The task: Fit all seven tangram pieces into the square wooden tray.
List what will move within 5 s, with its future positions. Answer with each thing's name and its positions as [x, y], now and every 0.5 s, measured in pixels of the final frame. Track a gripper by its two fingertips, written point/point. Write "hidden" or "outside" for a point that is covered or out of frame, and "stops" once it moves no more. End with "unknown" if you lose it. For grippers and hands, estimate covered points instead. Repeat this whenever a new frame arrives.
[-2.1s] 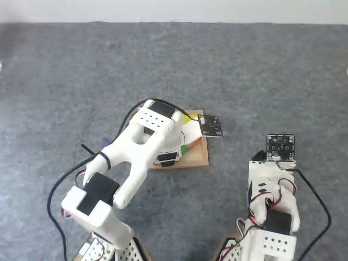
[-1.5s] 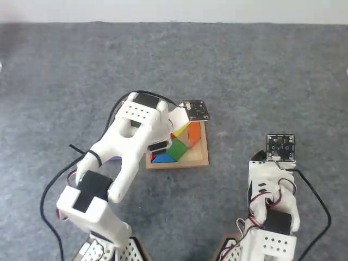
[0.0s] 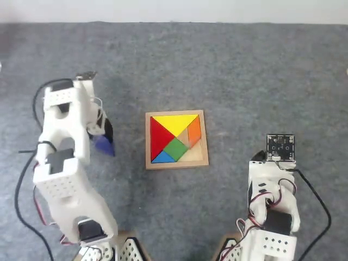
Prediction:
purple triangle piece: [105, 145] [101, 147] [99, 151] [99, 151] [98, 162] [98, 162] [98, 163] [98, 164] [99, 170] [103, 168] [106, 163]
left gripper: [111, 143]/[103, 142] [106, 135]/[98, 136] [99, 140]/[91, 140] [104, 152]/[96, 152] [107, 153]/[99, 154] [96, 148]/[88, 150] [100, 154]/[92, 154] [104, 159]/[97, 159] [107, 155]/[100, 155] [108, 160]/[101, 154] [109, 167]/[102, 153]

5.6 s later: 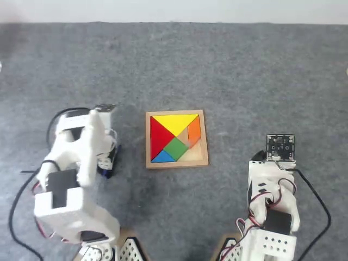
purple triangle piece: [111, 158] [122, 138] [129, 126] [129, 126] [129, 126] hidden hidden hidden [142, 132] hidden [141, 124]
left gripper: [110, 176]/[104, 152] [108, 146]/[97, 134] [94, 130]/[81, 128] [65, 133]/[54, 136] outside outside outside outside outside outside outside
right gripper: [262, 151]/[268, 151] [257, 155]/[262, 154] [227, 152]/[233, 148] [167, 138]/[171, 131] [144, 137]/[145, 124] [137, 138]/[136, 123] [137, 139]/[132, 123] [143, 137]/[134, 123] [144, 136]/[136, 124] [143, 131]/[142, 118] [143, 125]/[150, 115]

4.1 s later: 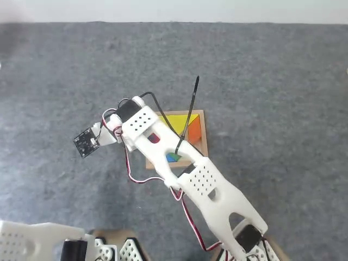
purple triangle piece: [142, 132] hidden [141, 124] [140, 129] hidden hidden hidden hidden [216, 146] [203, 137] [185, 164]
square wooden tangram tray: [176, 139] [176, 139] [176, 139] [176, 139] [176, 139] [181, 141] [185, 142] [188, 143] stops
right gripper: [145, 136]/[136, 125] [143, 130]/[144, 117] [142, 124]/[151, 115] [145, 123]/[154, 114] [132, 137]/[144, 123] [146, 128]/[157, 116] [160, 119]/[170, 109] [190, 104]/[200, 97] [208, 142]/[219, 135] [195, 135]/[206, 128] [176, 153]/[188, 145]

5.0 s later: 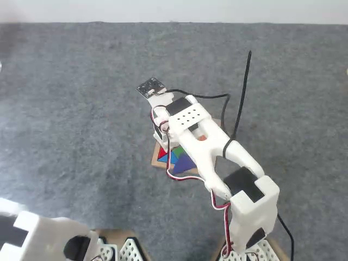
purple triangle piece: [185, 164] [185, 165] [184, 165] [182, 163] [175, 158] [174, 169] hidden [171, 167] [171, 174] [173, 175] hidden
square wooden tangram tray: [188, 143] [188, 143] [188, 143] [187, 142] [181, 132] [181, 132] [181, 132] [182, 129] stops
right gripper: [176, 153]/[188, 145] [186, 154]/[196, 146] [192, 169]/[201, 161] [191, 162]/[200, 154] [189, 150]/[197, 142] [176, 166]/[184, 158] [169, 173]/[177, 164] [167, 171]/[177, 162] [167, 176]/[176, 165] [171, 177]/[179, 164] [174, 183]/[179, 169]

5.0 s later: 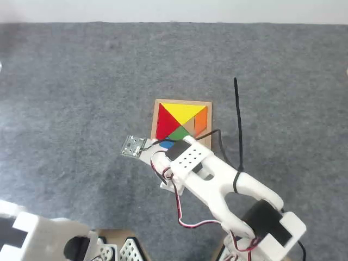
right gripper: [174, 183]/[179, 169] [173, 186]/[178, 172] [173, 186]/[178, 172] [170, 186]/[177, 173] [164, 186]/[172, 174] [161, 185]/[170, 174] [160, 183]/[170, 173] [160, 182]/[169, 172] [170, 174]/[174, 164] [186, 163]/[183, 153] [199, 153]/[190, 143]

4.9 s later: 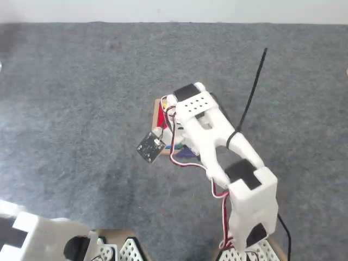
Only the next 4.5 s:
purple triangle piece: [191, 151] [194, 148] [196, 145] stops
left gripper: outside outside outside outside outside outside outside [104, 162]/[98, 162] [108, 169]/[102, 169] [109, 171]/[103, 171]
right gripper: [198, 153]/[190, 144] [201, 150]/[192, 140] [200, 145]/[192, 135] [196, 150]/[191, 140] [198, 147]/[194, 138] [190, 133]/[193, 124] [221, 150]/[225, 144] [251, 167]/[257, 165] [262, 169]/[268, 168] [263, 169]/[269, 168]

